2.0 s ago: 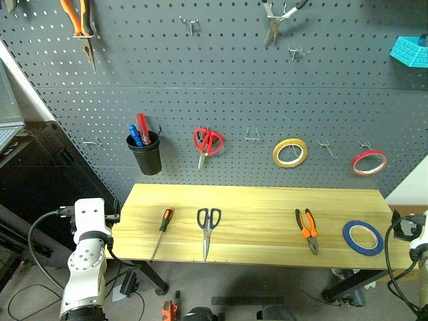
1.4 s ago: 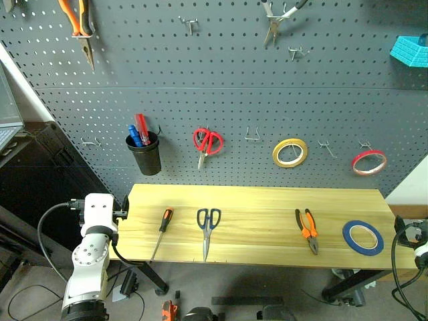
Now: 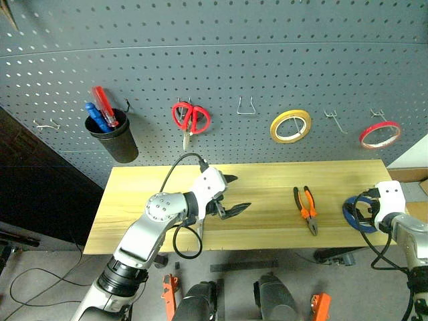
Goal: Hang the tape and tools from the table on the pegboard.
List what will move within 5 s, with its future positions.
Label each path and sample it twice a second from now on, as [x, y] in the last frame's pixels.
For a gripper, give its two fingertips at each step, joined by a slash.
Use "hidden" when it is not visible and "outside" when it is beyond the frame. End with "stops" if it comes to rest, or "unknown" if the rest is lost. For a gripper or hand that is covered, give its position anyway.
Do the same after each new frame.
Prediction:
blue tape roll: [362, 214] [359, 210] [359, 208] [361, 190] [343, 163] [324, 136] [312, 119] [302, 116] [293, 115] stops
orange and black pliers: [307, 210] [306, 207] [306, 206] [304, 204] [301, 202] [297, 200] [293, 198] [289, 196] [283, 194] [279, 188] [260, 155]
blue-handled scissors: [201, 215] [200, 215] [200, 214] [197, 213] [194, 213] [191, 214] [187, 214] [184, 215] [178, 217] stops
left gripper: [238, 178]/[251, 203] [245, 179]/[257, 207] [249, 182]/[258, 211] [252, 177]/[261, 207] [243, 163]/[255, 191] [233, 150]/[249, 175] [221, 151]/[236, 175] [228, 166]/[238, 192] [229, 166]/[239, 193] [220, 167]/[232, 192] [181, 163]/[199, 182]
right gripper: [344, 204]/[370, 195] [342, 206]/[362, 196] [342, 208]/[356, 201] [343, 202]/[353, 196] [323, 188]/[341, 182] [304, 173]/[328, 167] [285, 180]/[311, 173] [282, 190]/[302, 183] [279, 192]/[293, 188] [277, 191]/[285, 188] [256, 162]/[265, 158]

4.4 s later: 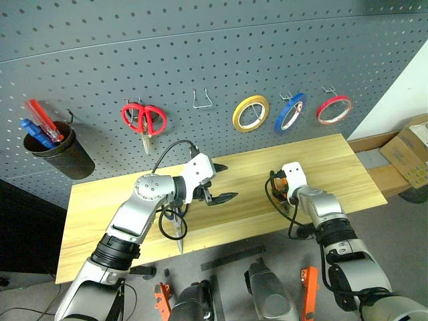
blue tape roll: [291, 114] [290, 113] [305, 118] [306, 118] [305, 117] [303, 118] [302, 118] [305, 118] [310, 119] [315, 121] [318, 121]
orange and black pliers: [281, 193] [270, 171] [221, 92] [196, 53] [201, 58] [211, 80] [218, 88] [223, 90] [228, 90] [232, 90] [236, 89]
blue-handled scissors: [177, 218] [175, 219] [184, 214] [184, 214] [184, 214] [184, 214] [184, 214] [184, 213] [186, 209] [187, 206] [190, 207]
black and orange screwdriver: hidden [124, 237] [132, 227] [132, 227] [132, 227] [132, 227] [132, 227] hidden hidden [140, 218] [140, 218]
left gripper: [228, 168]/[238, 194] [189, 164]/[206, 185] [146, 162]/[171, 173] [156, 144]/[182, 155] [163, 140]/[189, 151] [164, 140]/[190, 151] [165, 151]/[190, 161] [172, 178]/[193, 185] [177, 192]/[192, 197] [181, 207]/[192, 209] [186, 216]/[194, 217]
right gripper: [279, 195]/[287, 192] [267, 176]/[276, 172] [211, 105]/[224, 102] [190, 70]/[203, 68] [194, 75]/[206, 73] [203, 92]/[215, 89] [211, 119]/[232, 112] [210, 148]/[235, 137] [215, 173]/[235, 155] [219, 197]/[235, 173] [227, 202]/[242, 175]

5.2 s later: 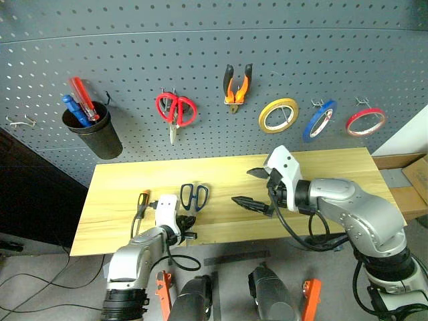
blue-handled scissors: [191, 209] [187, 173] [179, 136] [173, 125] [175, 127] [173, 128] [174, 128] [174, 128] [173, 127] [177, 127] [177, 127]
left gripper: [188, 218]/[196, 219] [184, 183]/[191, 186] [181, 149]/[186, 152] [177, 139]/[182, 141] [180, 141]/[184, 142] [179, 142]/[183, 143] [181, 141]/[186, 142] [176, 142]/[186, 144] [165, 147]/[186, 150] [130, 194]/[152, 194] [129, 203]/[146, 205]
right gripper: [231, 198]/[246, 172] [251, 187]/[265, 159] [251, 172]/[266, 139] [252, 165]/[268, 133] [252, 164]/[268, 133] [252, 165]/[268, 133] [253, 164]/[270, 133] [252, 162]/[269, 130] [246, 156]/[264, 124] [235, 185]/[253, 161] [223, 188]/[240, 159]

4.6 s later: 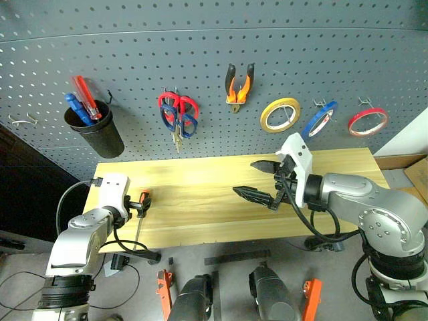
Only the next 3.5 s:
black and orange screwdriver: [140, 218] [136, 219] [132, 220] [136, 171] [93, 79] [66, 59] [89, 93] [108, 112]
left gripper: [130, 197]/[151, 199] [129, 205]/[144, 206] [129, 212]/[138, 213] [132, 164]/[142, 164] [79, 67]/[98, 65] [49, 47]/[70, 45] [48, 69]/[81, 68] [78, 90]/[124, 96]
right gripper: [232, 189]/[250, 165] [221, 188]/[237, 158] [210, 188]/[225, 151] [218, 174]/[228, 131] [226, 157]/[234, 114] [222, 149]/[232, 104] [217, 145]/[227, 100] [244, 150]/[257, 109]

